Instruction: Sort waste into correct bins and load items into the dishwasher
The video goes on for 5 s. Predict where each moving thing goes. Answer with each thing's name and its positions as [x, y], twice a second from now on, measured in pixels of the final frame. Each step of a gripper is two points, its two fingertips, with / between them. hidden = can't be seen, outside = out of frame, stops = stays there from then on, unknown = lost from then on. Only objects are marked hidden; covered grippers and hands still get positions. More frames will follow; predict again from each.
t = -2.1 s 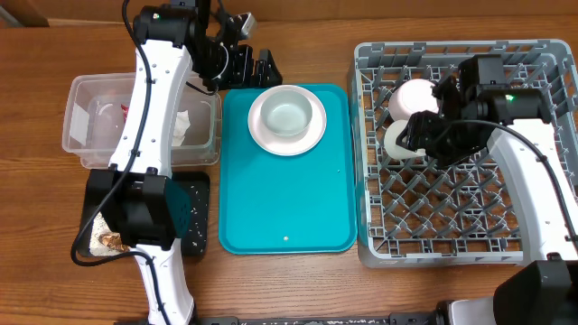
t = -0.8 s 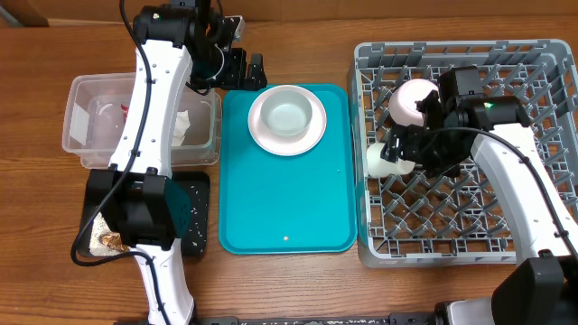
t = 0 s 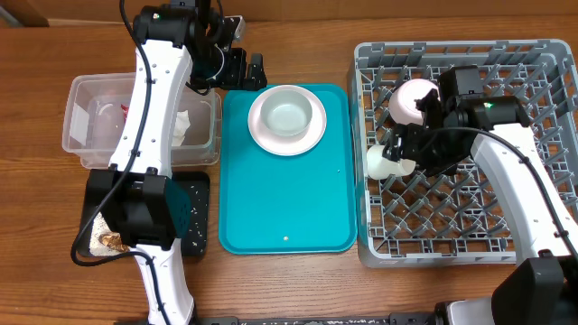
robot's left gripper: [224, 83]/[264, 83] [224, 83]/[264, 83] [224, 83]/[264, 83] [224, 83]/[264, 83] [224, 83]/[264, 83] [224, 83]/[264, 83] [225, 78]/[265, 79] [235, 66]/[274, 63] [277, 91]/[306, 91] [259, 104]/[280, 103] [260, 117]/[275, 115]
robot's right gripper: [384, 154]/[419, 164] [398, 157]/[404, 159] [402, 155]/[402, 155] [406, 158]/[406, 158] [386, 143]/[386, 143] [374, 122]/[382, 126] [367, 96]/[388, 106] [379, 109]/[412, 122] stops

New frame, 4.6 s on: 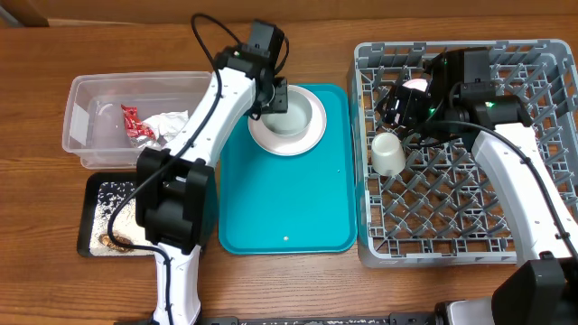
pale grey bowl: [286, 114] [289, 115] [292, 117] [297, 123] [303, 133] [314, 143] [327, 153] [340, 135] [353, 118] [374, 104] [437, 97]
robot's left gripper: [259, 107]/[279, 105] [261, 118]/[274, 117] [266, 120]/[268, 120] [267, 117]/[267, 117] [272, 126]/[272, 126] [287, 141]/[287, 141] [300, 147]/[300, 147] [304, 141]/[305, 141] [286, 132]/[331, 138] stops
robot's right gripper: [379, 108]/[414, 120] [379, 108]/[414, 120] [379, 108]/[414, 120] [378, 109]/[414, 122] [368, 112]/[389, 118] [344, 145]/[362, 145] [345, 147]/[363, 148] [359, 142]/[359, 142] [366, 123]/[366, 123] [407, 103]/[407, 103] [476, 109]/[477, 109]

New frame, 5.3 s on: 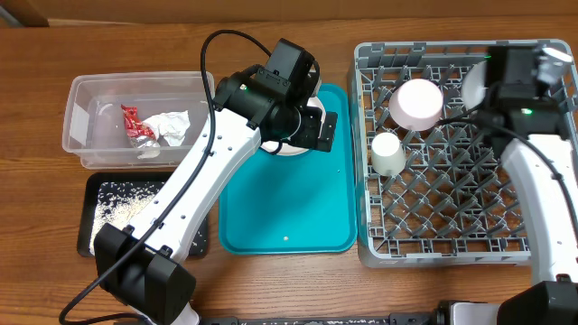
pale grey bowl: [483, 88] [540, 101] hidden hidden [526, 99] [515, 104] [490, 115] [492, 115] [491, 115] [490, 121] [488, 152]
robot's right gripper: [530, 103]/[530, 103] outside outside [576, 142]/outside [528, 128]/[543, 129] [508, 142]/[547, 144] [514, 147]/[567, 151] [526, 131]/[572, 141] [509, 69]/[514, 71] [491, 95]/[492, 95] [502, 118]/[505, 119]

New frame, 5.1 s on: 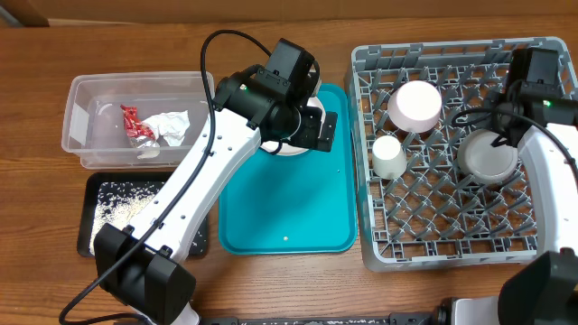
robot's left gripper: [286, 131]/[331, 137] [286, 131]/[332, 137] [286, 131]/[331, 137] [286, 131]/[332, 137] [286, 131]/[331, 137] [265, 135]/[311, 137] [170, 124]/[214, 105] [153, 127]/[195, 103] stops
robot's right gripper: [495, 116]/[500, 118] [485, 125]/[490, 127] [502, 135]/[507, 139] [498, 149]/[502, 151] [499, 131]/[504, 134] [492, 140]/[499, 144] [452, 142]/[463, 151] [347, 126]/[361, 129] [305, 109]/[323, 109] [309, 116]/[328, 117] [310, 121]/[326, 122]

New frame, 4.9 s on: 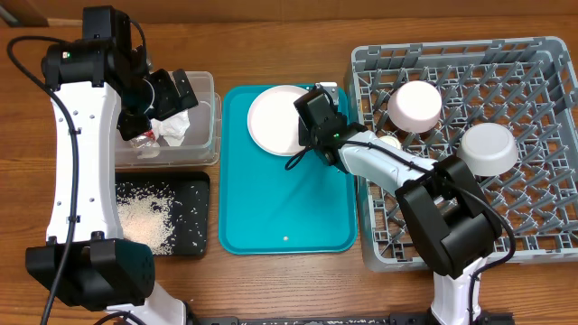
pale pink plate: [286, 120] [284, 122] [282, 122] [280, 122] [293, 122] [368, 117] [458, 157] [465, 171] [450, 175] [445, 177] [445, 177]
robot's right gripper: [308, 121]/[327, 122] [308, 123]/[328, 123] [313, 124]/[323, 124] [316, 126]/[321, 126] [318, 124]/[318, 124] [394, 96]/[394, 96] [538, 138]/[538, 138] [512, 151]/[512, 151] [474, 147]/[474, 147] [425, 148]/[469, 122] [362, 111]/[408, 96]

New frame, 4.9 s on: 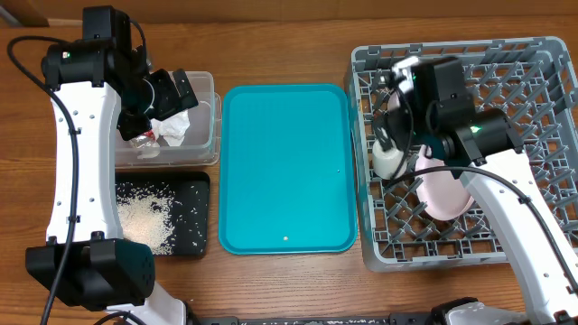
robot's right gripper: [377, 122]/[423, 103] [349, 109]/[393, 102] [350, 108]/[394, 102] [383, 93]/[436, 83] [422, 162]/[479, 146] [423, 180]/[476, 168] [413, 181]/[461, 170] [401, 188]/[445, 181] stops

